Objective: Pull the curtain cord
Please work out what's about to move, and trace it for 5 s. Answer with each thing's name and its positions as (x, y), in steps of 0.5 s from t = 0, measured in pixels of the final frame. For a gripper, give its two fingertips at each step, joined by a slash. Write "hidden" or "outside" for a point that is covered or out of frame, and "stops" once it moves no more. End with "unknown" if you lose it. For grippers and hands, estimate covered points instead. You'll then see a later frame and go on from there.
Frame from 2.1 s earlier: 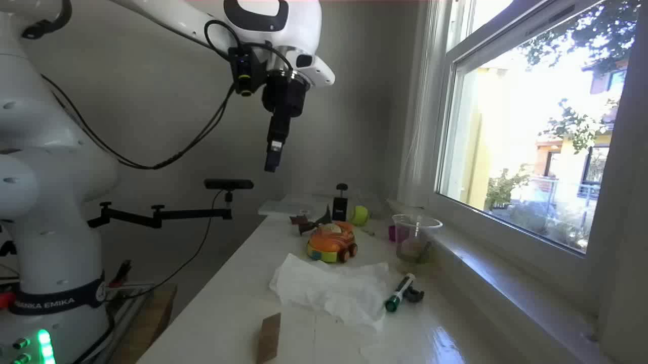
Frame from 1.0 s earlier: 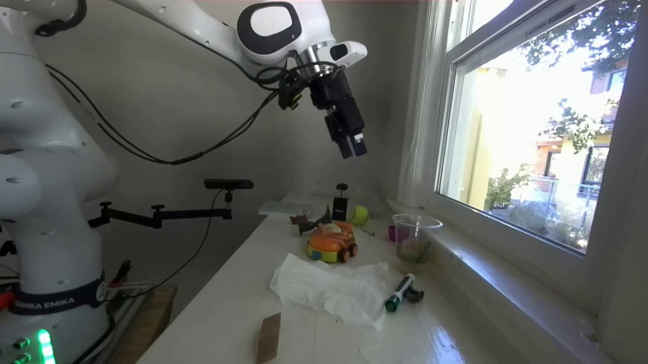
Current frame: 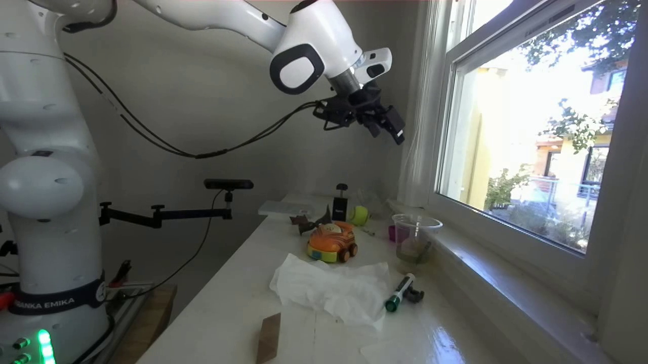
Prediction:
gripper: (400, 143)/(378, 136) (418, 152)/(391, 148) (425, 157)/(397, 153) (425, 154)/(398, 152) (440, 137)/(412, 140) (437, 108)/(411, 115) (431, 92)/(406, 101) (444, 95)/(417, 104) (446, 102)/(424, 109) stops

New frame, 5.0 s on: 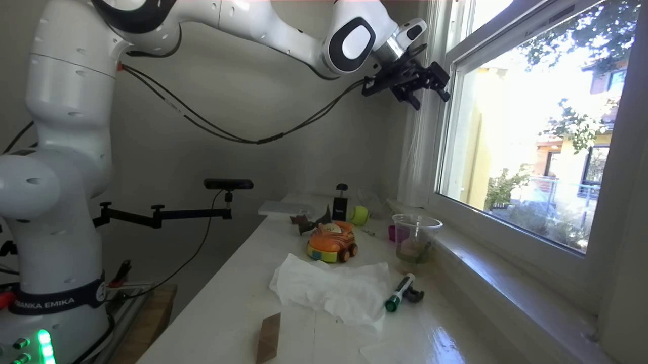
thin white curtain cord: (419, 113) (422, 113) (426, 113) (411, 112) (395, 110) (381, 109) (375, 111) (375, 108) (382, 101) (378, 100) (355, 98)
gripper: (447, 100)/(421, 108) (442, 106)/(427, 110) (434, 113)/(433, 114) (424, 115)/(424, 115) (400, 115)/(399, 115) (383, 114)/(382, 114) (377, 117)/(376, 118) (376, 113)/(375, 113) (386, 95)/(385, 95) (377, 101)/(377, 101) (355, 102)/(355, 102)

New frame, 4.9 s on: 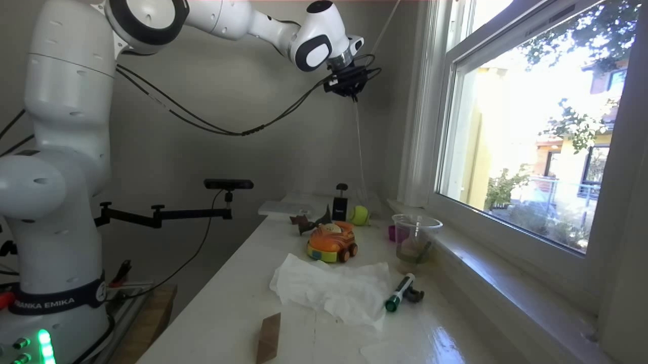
thin white curtain cord: (355, 98) (352, 101) (363, 93) (368, 92) (362, 94) (351, 97) (344, 96) (339, 93) (333, 90) (338, 79) (337, 76)
gripper: (357, 102)/(356, 102) (353, 106)/(353, 106) (364, 94)/(363, 94) (375, 79)/(374, 79) (364, 109)/(364, 109) (352, 108)/(351, 108) (340, 109)/(339, 109) (324, 110)/(323, 110) (327, 106)/(327, 106) (346, 70)/(346, 70) (326, 80)/(326, 80)

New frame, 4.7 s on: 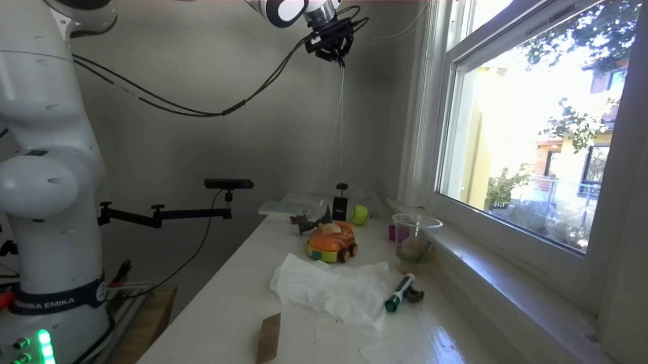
thin white curtain cord: (342, 73) (332, 78) (322, 83) (319, 86) (330, 84) (338, 84) (334, 92) (333, 98) (335, 103) (348, 107) (370, 109)
gripper: (344, 67)/(344, 67) (308, 87)/(308, 88) (300, 85)/(299, 85) (330, 86)/(330, 87) (352, 61)/(352, 61) (336, 95)/(336, 95) (325, 115)/(325, 115) (319, 141)/(319, 141) (319, 145)/(319, 145) (330, 148)/(330, 148) (356, 128)/(346, 129)

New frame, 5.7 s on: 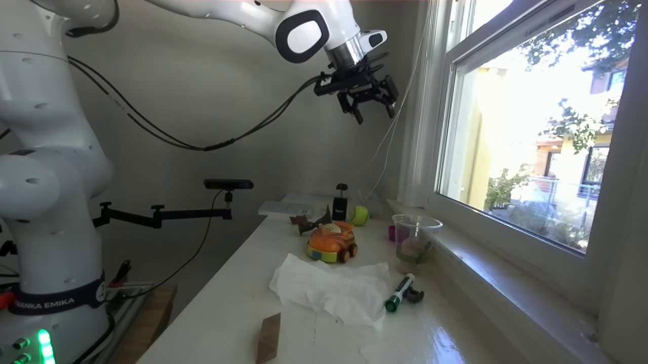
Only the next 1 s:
gripper: (393, 118)/(364, 124) (401, 126)/(375, 133) (376, 137)/(360, 145)

